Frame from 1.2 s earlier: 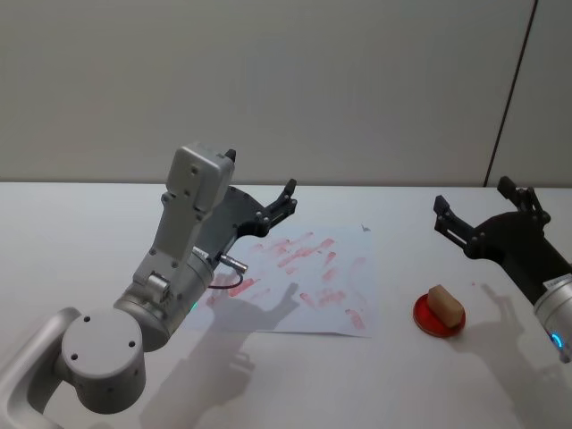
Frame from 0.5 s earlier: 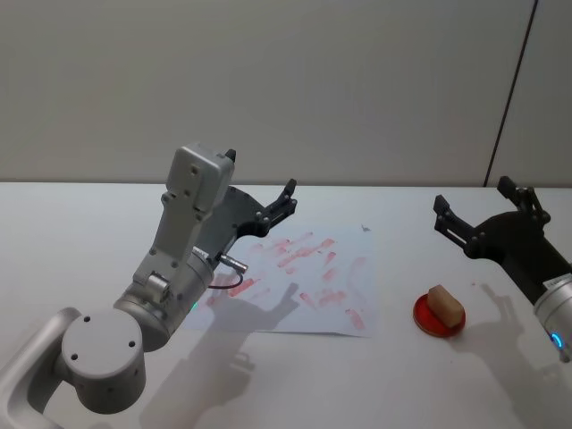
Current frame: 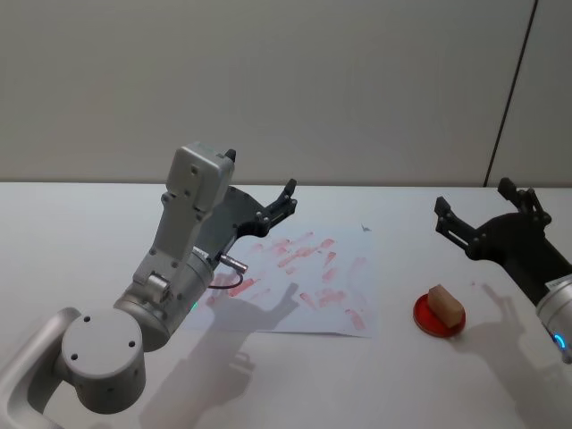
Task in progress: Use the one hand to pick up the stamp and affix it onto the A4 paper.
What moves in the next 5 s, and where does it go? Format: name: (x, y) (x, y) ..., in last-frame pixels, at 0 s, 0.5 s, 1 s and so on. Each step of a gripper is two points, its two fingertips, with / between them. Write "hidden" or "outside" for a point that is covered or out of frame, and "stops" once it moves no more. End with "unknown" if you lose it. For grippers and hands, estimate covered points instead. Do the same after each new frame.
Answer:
wooden stamp: (445, 307) (445, 307) (445, 307) (445, 307) (445, 307) (445, 307) (445, 306) (442, 299) (421, 265) (361, 233) (319, 243)
robot's right gripper: (438, 208)/(497, 189) (451, 237)/(507, 218) (457, 279)/(509, 254) (439, 307)/(487, 280) (430, 315)/(477, 289) (420, 315)/(462, 291) (426, 310)/(448, 298) (432, 306)/(442, 300) (412, 264)/(422, 257) (348, 226)/(358, 220) (301, 245)/(310, 238)

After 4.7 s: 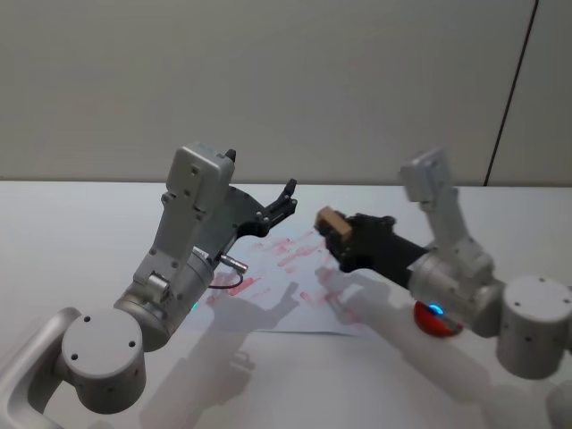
wooden stamp: (333, 227) (309, 254) (311, 266) (312, 278) (314, 290) (312, 262) (327, 200) (397, 213) (423, 233) (434, 264) (439, 277)
robot's right gripper: (320, 229)/(330, 222) (298, 257)/(307, 249) (297, 278)/(306, 270) (297, 290)/(306, 282) (305, 298)/(313, 290) (300, 265)/(309, 258) (317, 199)/(327, 193) (384, 215)/(395, 209) (411, 236)/(422, 230) (422, 267)/(433, 261) (427, 281)/(438, 275)

